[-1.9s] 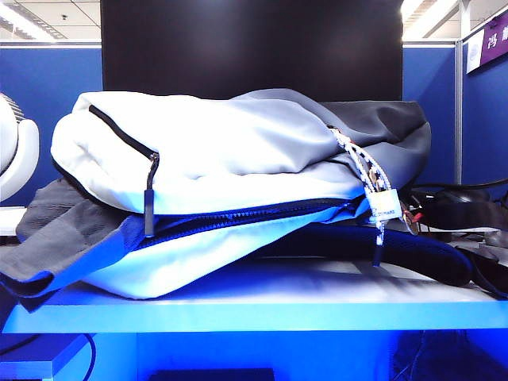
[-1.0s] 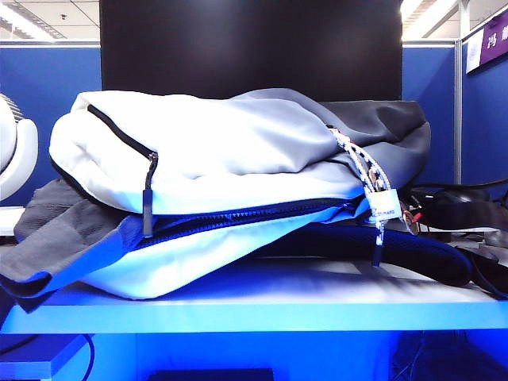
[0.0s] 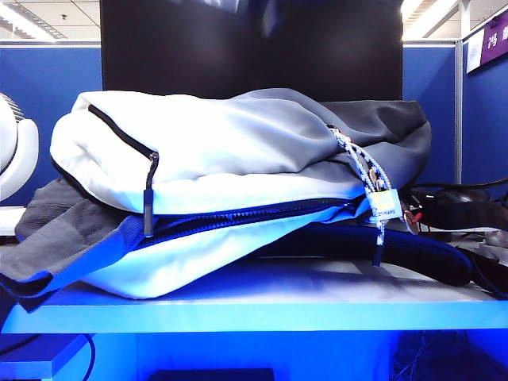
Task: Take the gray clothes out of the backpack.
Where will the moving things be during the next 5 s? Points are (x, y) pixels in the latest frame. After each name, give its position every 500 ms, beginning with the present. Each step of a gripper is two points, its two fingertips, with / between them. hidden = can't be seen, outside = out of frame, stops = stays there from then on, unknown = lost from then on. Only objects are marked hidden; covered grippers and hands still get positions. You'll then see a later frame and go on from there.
white and gray backpack: (242, 187) (242, 187) (242, 187) (244, 176) (248, 169) (251, 165) (252, 165) (253, 166) (254, 166) (254, 166) (248, 172)
gray clothes: (135, 202) (135, 202) (135, 203) (138, 194) (139, 185) (141, 182) (143, 182) (160, 184) (113, 173) (39, 121) (15, 187)
left gripper: outside outside outside outside outside (129, 78)/(99, 78) (171, 123)/(150, 108) (221, 141)/(211, 132) (168, 133)/(162, 128) (45, 73)/(39, 68) (13, 150)/(2, 145)
right gripper: outside (90, 88)/(104, 52) (121, 152)/(94, 102) (145, 86)/(137, 77) (226, 30)/(218, 23) (254, 9)/(246, 3) (258, 4)/(250, 1) (259, 5)/(251, 1) (265, 7)/(257, 1) (276, 11)/(265, 5) (266, 20)/(240, 13)

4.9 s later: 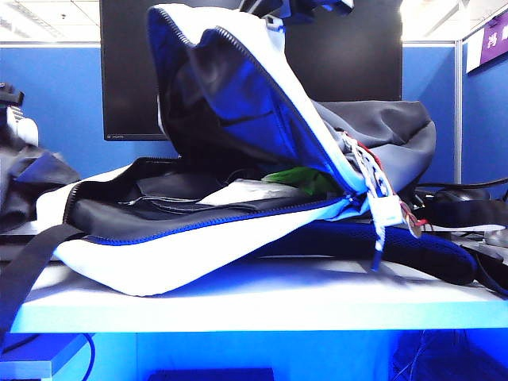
white and gray backpack: (248, 169) (248, 184) (248, 199) stops
gray clothes: (16, 189) (14, 181) (12, 173) stops

